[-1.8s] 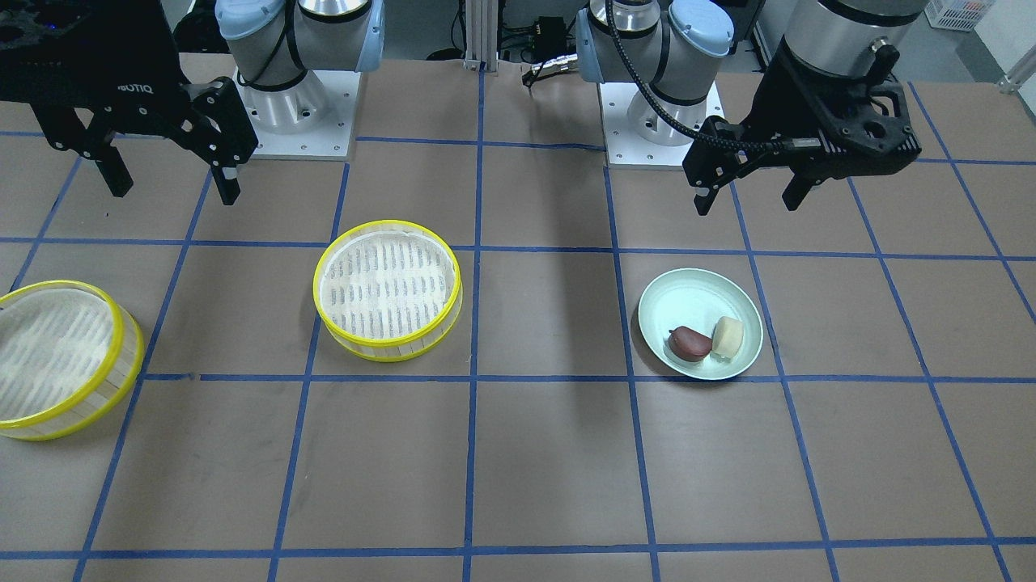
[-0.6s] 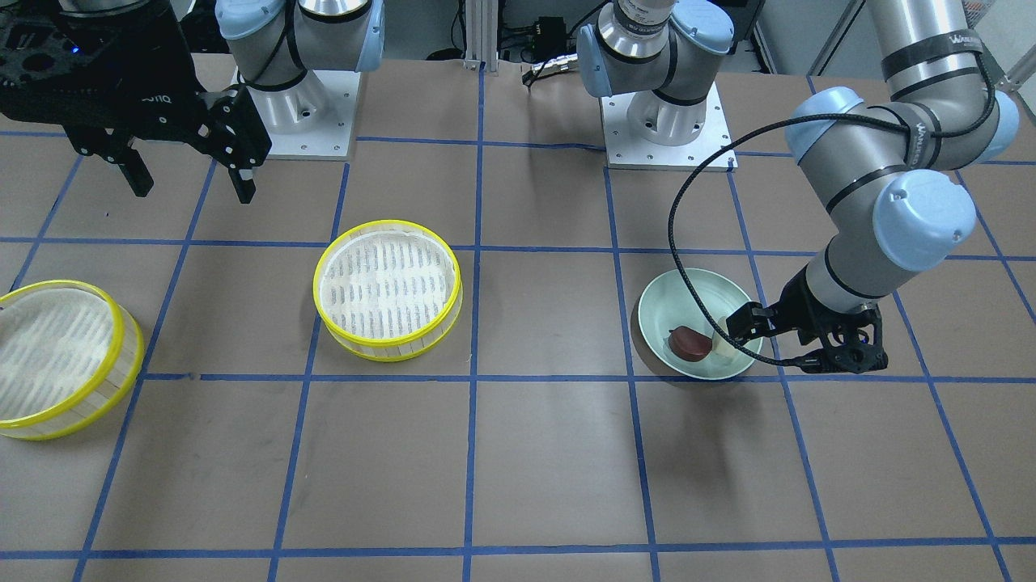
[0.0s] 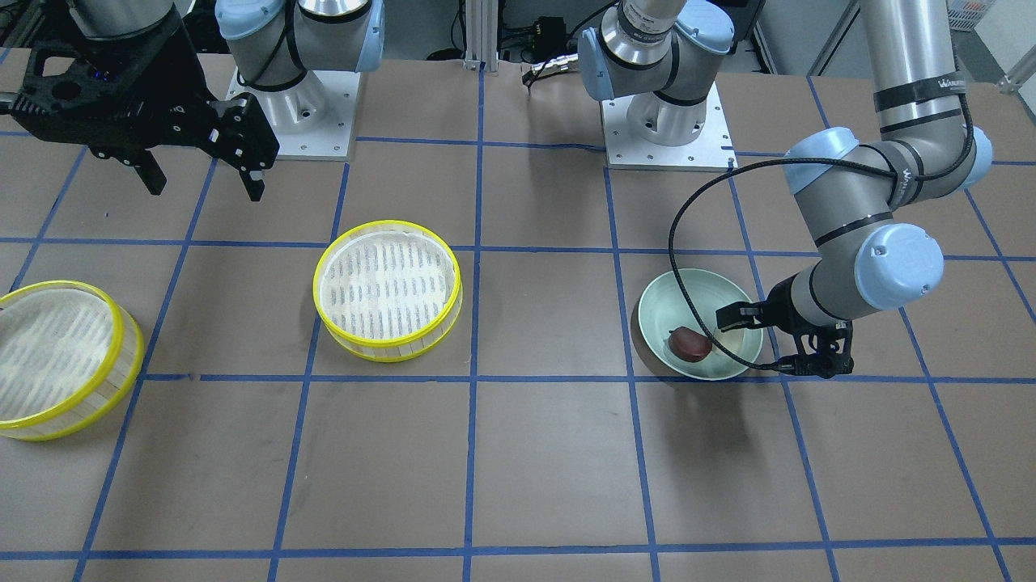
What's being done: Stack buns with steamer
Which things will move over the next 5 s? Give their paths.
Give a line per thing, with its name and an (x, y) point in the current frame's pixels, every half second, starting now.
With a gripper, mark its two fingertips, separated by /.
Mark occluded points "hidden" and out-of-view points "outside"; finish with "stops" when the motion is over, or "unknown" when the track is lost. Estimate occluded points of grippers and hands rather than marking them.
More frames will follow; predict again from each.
white bun: (727, 336) (727, 336) (727, 336) (730, 340) (732, 344) (693, 334) (590, 320) (484, 307) (422, 299) stops
yellow-rimmed steamer tray: (53, 359) (53, 359) (53, 359) (53, 359) (53, 359) (53, 359) (74, 327) (96, 293) (161, 268) (271, 278) (349, 283)
robot's left gripper: (777, 324)/(723, 326) (765, 322)/(713, 324) (754, 325)/(710, 326) (749, 329)/(714, 330) (739, 333)/(735, 333) (701, 322)/(697, 322) (499, 292)/(495, 292) (417, 272)/(408, 272) (445, 271)/(388, 273) (560, 310)/(492, 314) (704, 356)/(638, 358)
robot's right gripper: (256, 195)/(167, 190) (257, 205)/(171, 200) (131, 255)/(50, 252) outside outside outside outside outside (72, 271)/(65, 271) (181, 267)/(173, 267) (288, 288)/(281, 289)

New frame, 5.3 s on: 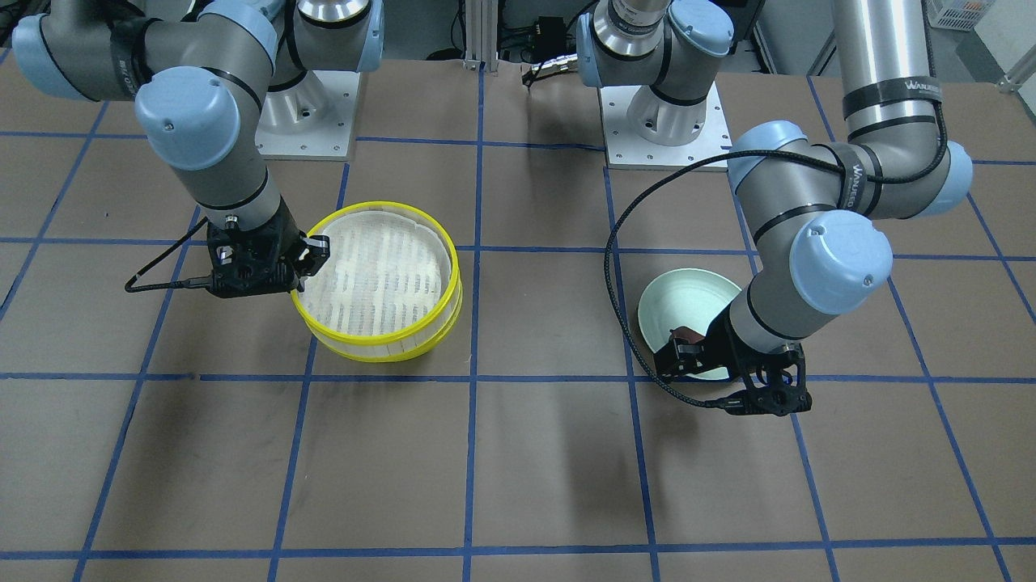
brown bun: (690, 343) (690, 343) (690, 343) (690, 343) (690, 346) (693, 351) (699, 355) (708, 352) (724, 332) (685, 294) (598, 250)
yellow-rimmed steamer tray: (377, 280) (379, 273) stops
robot's left gripper: (725, 374)/(665, 377) (735, 369)/(682, 377) (715, 349)/(665, 358) (709, 336)/(661, 346) (703, 335)/(664, 343) (688, 342)/(682, 343) (693, 344)/(689, 344) (705, 347)/(700, 348) (721, 328)/(717, 329) (711, 285)/(706, 285) (594, 234)/(589, 235)
robot's right gripper: (301, 285)/(295, 285) (300, 275)/(294, 276) (303, 276)/(297, 276) (307, 265)/(301, 266) (310, 265)/(303, 266) (308, 268)/(302, 269) (307, 271)/(301, 272) (308, 269)/(302, 270) (314, 264)/(293, 266) (325, 260)/(264, 267) (290, 243)/(209, 249)

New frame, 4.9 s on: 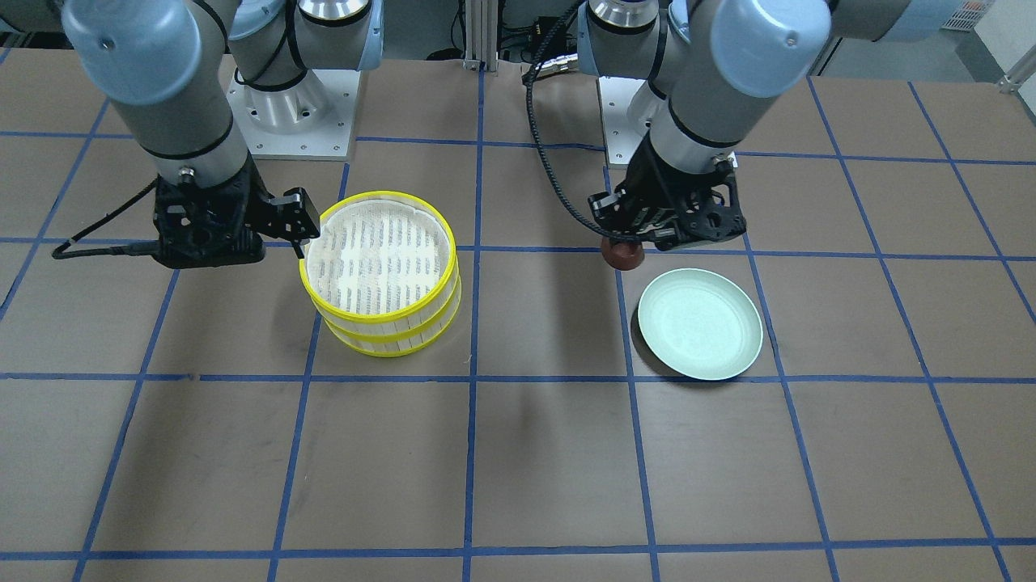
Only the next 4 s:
brown bun: (622, 252) (489, 239) (428, 264) (410, 273) (402, 275) (394, 277) stops
robot's left gripper: (619, 241)/(613, 242) (484, 225)/(479, 226) (419, 257)/(413, 259) (429, 256)/(390, 263) (484, 253)/(418, 261) (617, 230)/(544, 235) (743, 181)/(658, 182) (769, 193)/(689, 192) (765, 194)/(686, 193)
robot's right gripper: (299, 250)/(222, 257) (261, 197)/(169, 194) (264, 187)/(174, 182) (267, 187)/(178, 182) (268, 193)/(179, 187) (272, 199)/(185, 192) stops

